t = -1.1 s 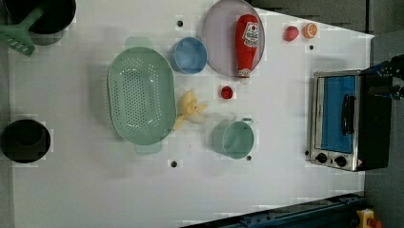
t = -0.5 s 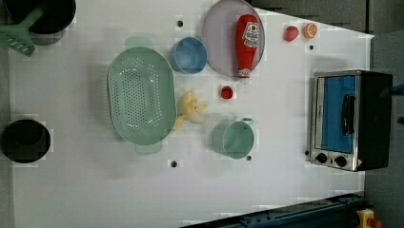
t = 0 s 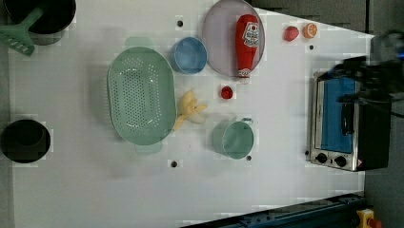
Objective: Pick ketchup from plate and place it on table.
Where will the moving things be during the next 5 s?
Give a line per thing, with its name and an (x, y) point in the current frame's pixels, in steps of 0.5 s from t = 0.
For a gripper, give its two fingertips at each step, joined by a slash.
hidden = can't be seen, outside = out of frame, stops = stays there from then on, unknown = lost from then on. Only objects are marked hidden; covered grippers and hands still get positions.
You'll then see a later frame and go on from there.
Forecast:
red ketchup bottle: (247, 46) (247, 46) (247, 46) (247, 46) (246, 45) (247, 45) (255, 48) (300, 50) (348, 67) (345, 93) (312, 107)
black robot gripper: (318, 78)/(337, 100) (274, 80)/(295, 92) (259, 67)/(279, 75) (250, 53)/(269, 61) (241, 50)/(260, 56) (233, 46)/(252, 50) (242, 49)/(260, 53) (283, 50)/(304, 56) (330, 65)/(351, 73) (330, 89)/(351, 99) (302, 102)/(322, 111)

